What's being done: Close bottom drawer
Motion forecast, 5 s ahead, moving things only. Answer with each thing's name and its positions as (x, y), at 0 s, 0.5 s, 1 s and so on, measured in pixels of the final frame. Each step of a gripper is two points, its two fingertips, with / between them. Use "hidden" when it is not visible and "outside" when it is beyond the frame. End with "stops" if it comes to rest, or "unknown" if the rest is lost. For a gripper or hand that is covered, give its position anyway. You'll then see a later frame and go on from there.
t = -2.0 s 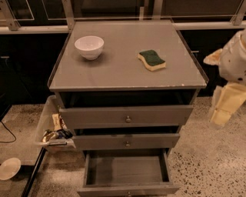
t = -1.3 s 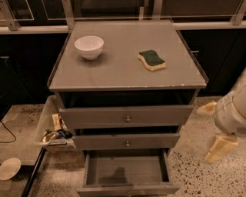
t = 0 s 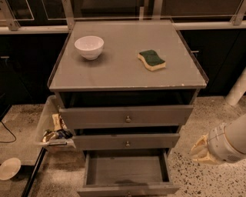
robot gripper with yellow fingers: (191, 153)/(193, 160) (186, 160)/(188, 167) (181, 168)/(182, 174) (177, 174)/(178, 179) (174, 177)/(174, 181) (171, 180)/(171, 183) (168, 185)/(168, 187) (163, 188)/(163, 191) (158, 191)/(158, 194) (155, 191)/(155, 194) (154, 190)/(155, 195)

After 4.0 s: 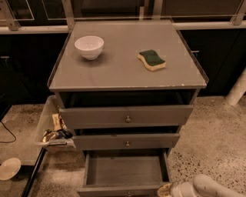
gray wooden drawer with small knob: (128, 173) (128, 172) (128, 171) (128, 171) (128, 170) (127, 163) (127, 160) (126, 157) (126, 156) (126, 156) (126, 152)
robot gripper with yellow fingers: (158, 191)/(158, 194) (155, 191)/(155, 194) (154, 190)/(155, 195) (154, 189)/(156, 195) (153, 187)/(156, 195) (153, 179)/(156, 192) (148, 174)/(149, 179) (149, 171)/(149, 173) (148, 170)/(148, 172) (148, 171)/(148, 173) (150, 163)/(150, 181)

